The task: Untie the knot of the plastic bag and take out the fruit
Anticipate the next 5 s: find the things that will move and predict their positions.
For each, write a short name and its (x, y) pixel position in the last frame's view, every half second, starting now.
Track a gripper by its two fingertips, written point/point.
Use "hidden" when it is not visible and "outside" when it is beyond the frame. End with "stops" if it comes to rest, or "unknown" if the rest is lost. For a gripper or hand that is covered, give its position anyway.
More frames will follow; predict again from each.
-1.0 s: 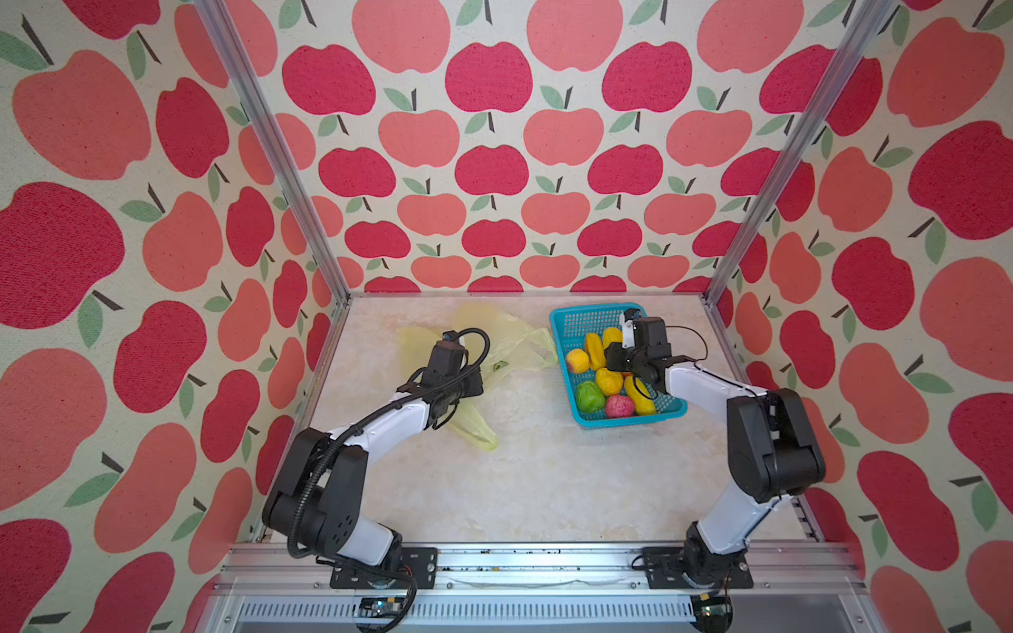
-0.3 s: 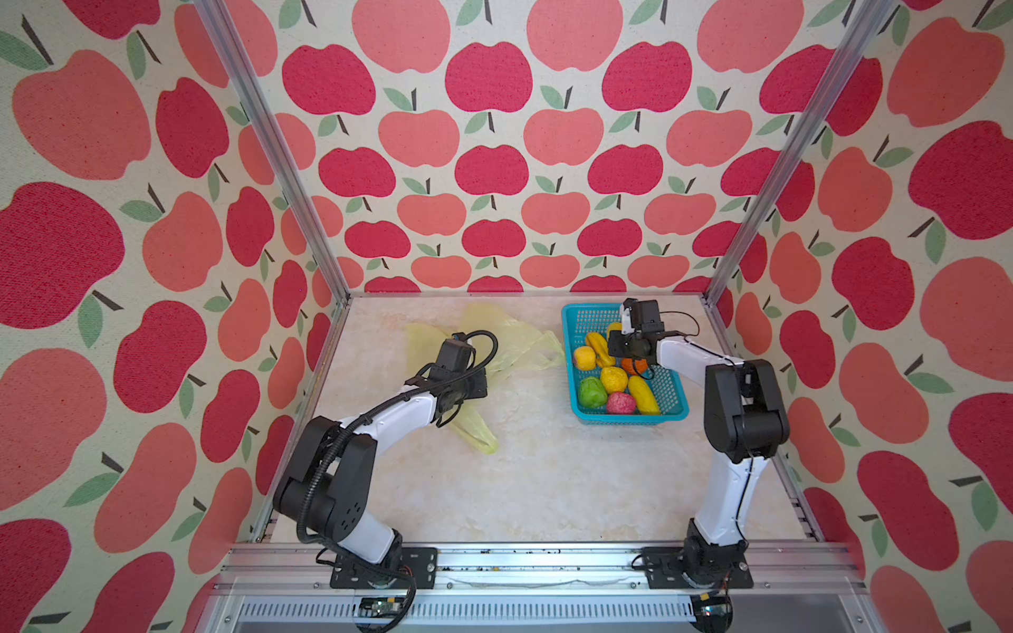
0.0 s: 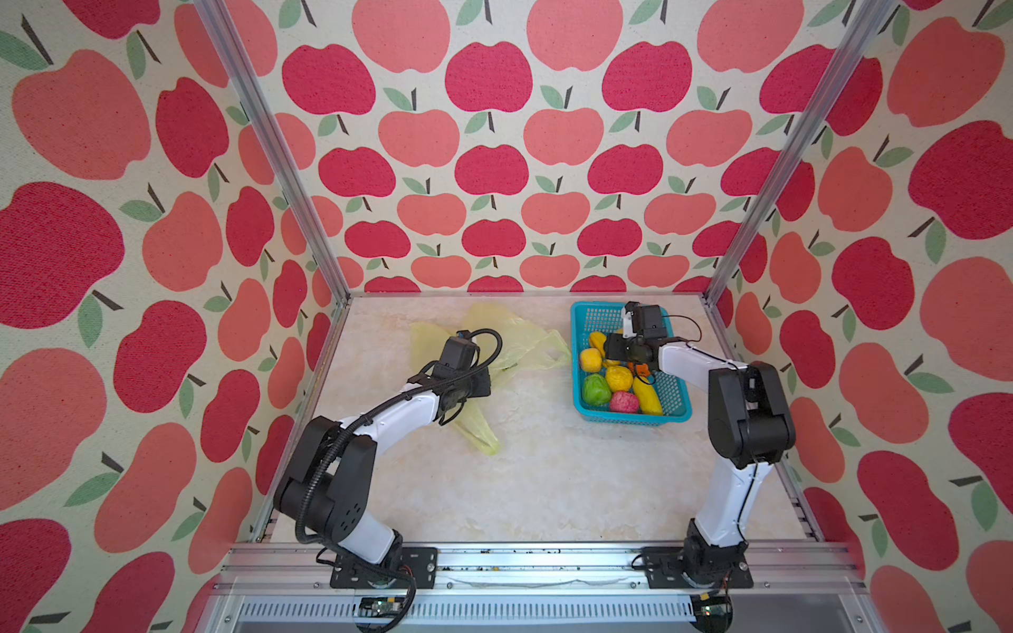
yellow plastic bag: (481, 358) (476, 352) (474, 353) (472, 353) (472, 353) (467, 350) (463, 348) (459, 346) stops
blue plastic basket: (628, 362) (631, 362) (632, 362) (636, 364) (647, 367) (631, 361) (615, 355) stops
green fruit: (595, 391) (598, 390) (598, 389) (606, 392) (628, 400) (608, 390) (587, 380) stops
pink fruit: (624, 402) (626, 402) (627, 402) (633, 405) (660, 411) (636, 402) (611, 393) stops
round yellow fruit: (619, 378) (622, 380) (622, 379) (625, 377) (649, 385) (631, 377) (612, 370) stops
small yellow-orange fruit: (590, 359) (594, 365) (595, 366) (602, 367) (617, 377) (601, 365) (586, 354) stops
long yellow fruit: (619, 340) (627, 343) (630, 343) (633, 345) (643, 347) (635, 343) stops
long yellow fruit: (646, 396) (650, 397) (651, 396) (652, 397) (679, 399) (656, 394) (634, 389) stops
robot's left gripper: (482, 379)/(486, 379) (467, 366)/(503, 365) (430, 355)/(470, 352) (358, 382)/(396, 362) (339, 404)/(376, 381) (352, 393)/(389, 377) (349, 389)/(388, 375) (365, 381)/(404, 374) stops
robot's right gripper: (605, 346)/(626, 348) (605, 356)/(634, 358) (608, 355)/(638, 356) (646, 348)/(674, 358) (662, 349)/(686, 363) (688, 345)/(713, 365) (648, 350)/(667, 362) (659, 353)/(689, 369) (684, 359)/(723, 375) (706, 359)/(751, 377) (671, 383)/(711, 392)

